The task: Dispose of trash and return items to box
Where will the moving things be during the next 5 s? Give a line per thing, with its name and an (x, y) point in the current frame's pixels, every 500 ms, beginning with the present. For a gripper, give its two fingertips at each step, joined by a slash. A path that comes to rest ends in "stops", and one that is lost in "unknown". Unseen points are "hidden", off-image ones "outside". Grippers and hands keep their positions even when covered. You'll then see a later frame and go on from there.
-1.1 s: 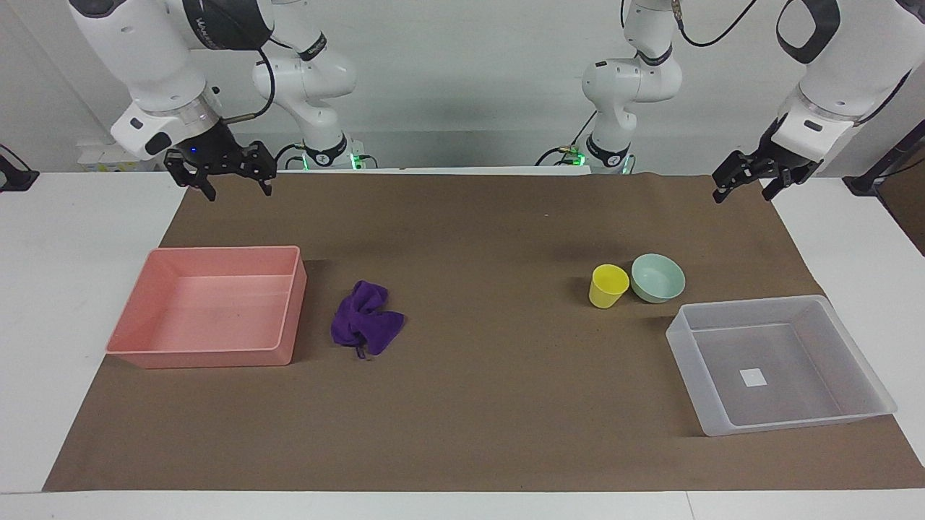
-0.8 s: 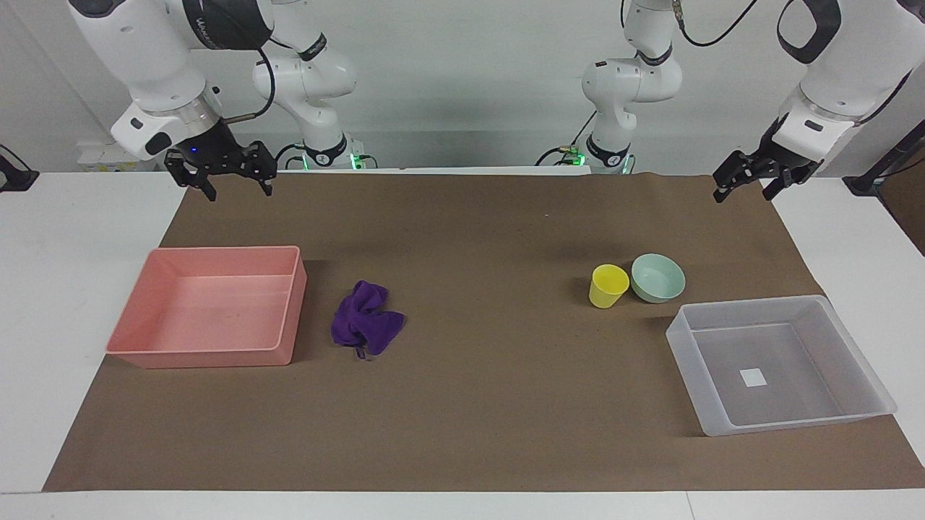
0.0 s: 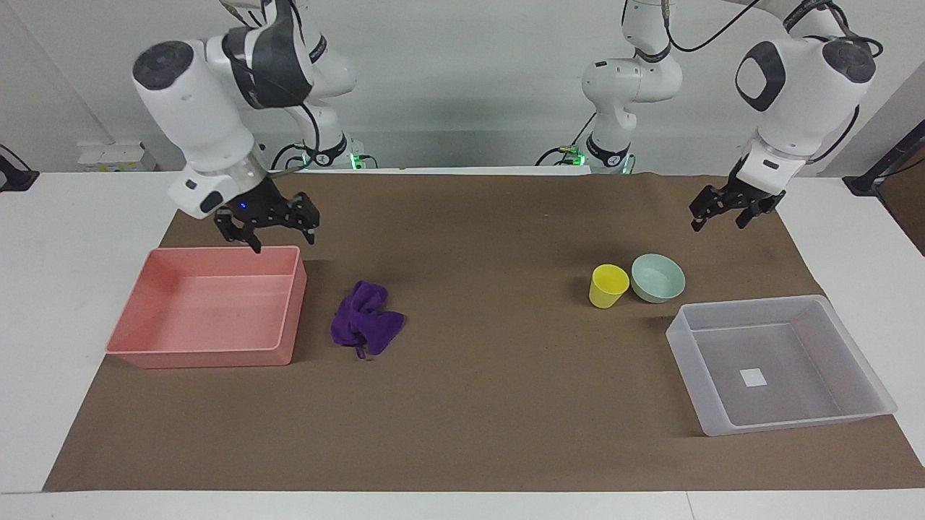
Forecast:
purple cloth: (367, 319) (367, 319) (367, 321) (368, 321) (341, 283) (265, 252) (231, 267) (240, 286) (244, 303) stops
pale green bowl: (658, 277) (658, 277) (658, 277) (672, 259) (747, 323) (751, 376) (742, 372) stops
yellow cup: (608, 286) (608, 286) (608, 286) (608, 286) (608, 286) (608, 286) (608, 286) (608, 286) (608, 286) (609, 286) (633, 292)
robot's left gripper: (698, 228)/(739, 225) (674, 251)/(710, 247) (656, 274)/(675, 271) (692, 260)/(693, 259) (763, 305)/(764, 305) (771, 371)/(774, 370) (758, 362)/(771, 356) (727, 310)/(767, 301) (610, 279)/(646, 270) (610, 281)/(624, 277) (644, 282)/(645, 281)
robot's right gripper: (263, 251)/(311, 243) (324, 328)/(367, 319) (341, 334)/(373, 327) (358, 329)/(363, 328) (334, 296)/(339, 295) (247, 257)/(252, 256) (212, 274)/(217, 273) (222, 295)/(229, 295) (208, 284)/(243, 283) (212, 252)/(258, 248) (215, 202)/(263, 197)

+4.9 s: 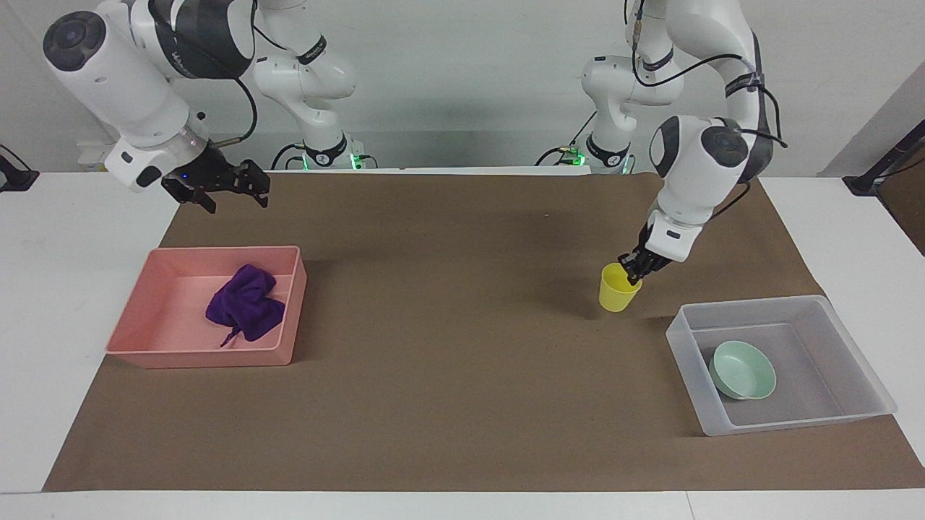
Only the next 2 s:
yellow cup: (619, 287) (741, 326) (747, 357) stops
robot's left gripper: (635, 283)/(636, 283) (774, 301)/(775, 301) (761, 348)/(761, 348) (761, 327)/(786, 315) (731, 226)/(775, 219)
robot's right gripper: (216, 208)/(264, 203) (217, 178)/(266, 172) (217, 182)/(267, 176) stops

